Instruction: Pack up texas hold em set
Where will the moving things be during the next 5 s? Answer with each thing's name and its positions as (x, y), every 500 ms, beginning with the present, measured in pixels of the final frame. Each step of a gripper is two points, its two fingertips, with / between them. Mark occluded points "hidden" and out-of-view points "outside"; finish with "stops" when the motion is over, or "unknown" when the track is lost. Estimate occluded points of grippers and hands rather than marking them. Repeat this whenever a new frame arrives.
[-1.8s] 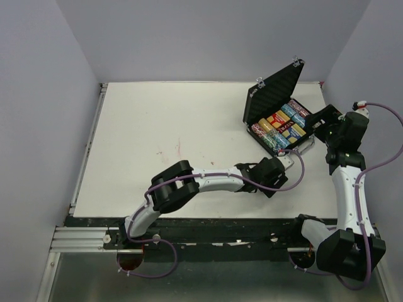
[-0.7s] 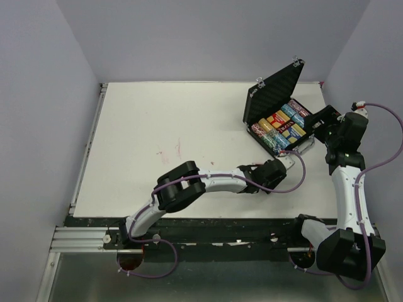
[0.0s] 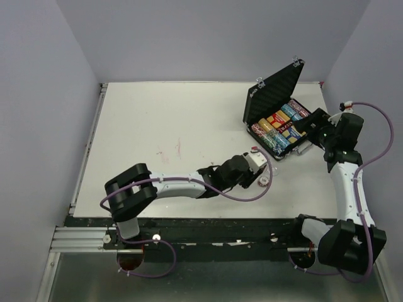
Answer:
robot's left gripper: (250, 167)/(256, 175) (238, 170)/(244, 178) (239, 168)/(245, 176) (239, 167)/(245, 175) (240, 168)/(246, 176) (240, 168)/(246, 176) (241, 169)/(247, 178) (237, 165)/(248, 181) (220, 161)/(235, 178) (199, 157)/(216, 169) (194, 157)/(212, 168)
robot's right gripper: (294, 123)/(306, 132) (251, 159)/(261, 164) (244, 167)/(253, 170) (243, 166)/(252, 169) (241, 168)/(249, 169) (240, 172)/(245, 172) (240, 173)/(243, 173) (245, 170)/(245, 170) (266, 144)/(266, 144) (305, 125)/(305, 125) (314, 124)/(314, 124)

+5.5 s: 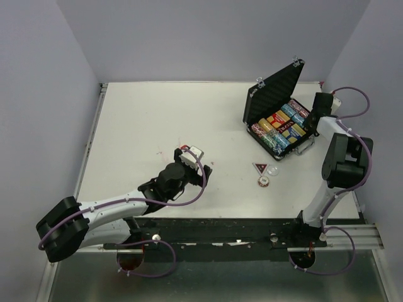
robot's right gripper: (310, 127)/(310, 127) (308, 127)/(308, 127) (307, 126)/(309, 127) (307, 123)/(310, 126) (306, 120)/(313, 126) (307, 119)/(319, 129) (303, 118)/(314, 127) (303, 118)/(314, 127) (303, 118)/(314, 127) (301, 118)/(313, 127) (298, 115)/(309, 123)

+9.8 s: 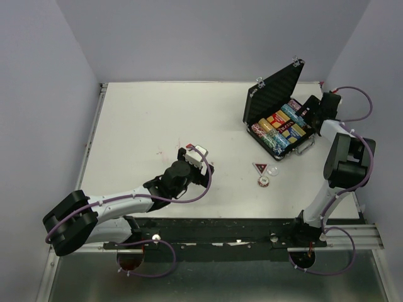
robot's left gripper: (196, 159)/(213, 170) (196, 158)/(214, 169) (196, 158)/(214, 169) (211, 161)/(228, 174) (251, 168)/(268, 180) (254, 179)/(269, 189) (257, 181)/(269, 189) (259, 180)/(268, 187) (260, 179)/(267, 184) (255, 180)/(262, 185) (250, 184)/(256, 190)
robot's right gripper: (297, 112)/(309, 122) (299, 114)/(311, 124) (299, 118)/(311, 128) (307, 117)/(321, 128) (305, 122)/(319, 133) (301, 124)/(315, 134) (300, 123)/(314, 134) (300, 124)/(314, 134) (300, 124)/(314, 134) (292, 133)/(304, 142) (265, 158)/(273, 165)

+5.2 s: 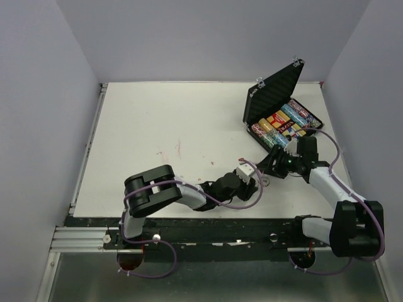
robot's left gripper: (251, 182)/(257, 188) (249, 180)/(255, 186) (247, 177)/(253, 183) (241, 173)/(256, 184) (232, 171)/(248, 182) (232, 170)/(248, 181) stops
robot's right gripper: (256, 167)/(264, 171) (252, 174)/(257, 177) (250, 179)/(252, 180) (253, 175)/(254, 175) (293, 131)/(294, 131) (314, 125)/(314, 125) (313, 124)/(313, 125) (311, 124)/(311, 125) (308, 123)/(310, 125) (307, 123)/(311, 126) (305, 120)/(313, 126)

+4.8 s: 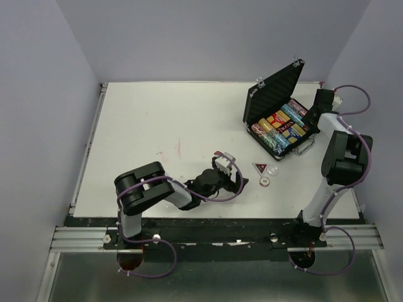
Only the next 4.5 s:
robot's left gripper: (233, 168)/(248, 179) (239, 168)/(255, 179) (261, 173)/(276, 185) (258, 178)/(270, 188) (257, 177)/(268, 186) (258, 177)/(267, 185) (258, 177)/(265, 182) (253, 173)/(260, 177) stops
robot's right gripper: (306, 122)/(311, 126) (305, 115)/(314, 122) (301, 121)/(312, 130) (301, 122)/(312, 131) (299, 124)/(310, 133) (299, 124)/(310, 133) (295, 130)/(306, 139) (273, 158)/(280, 166) (258, 169)/(264, 176) (257, 171)/(260, 175)

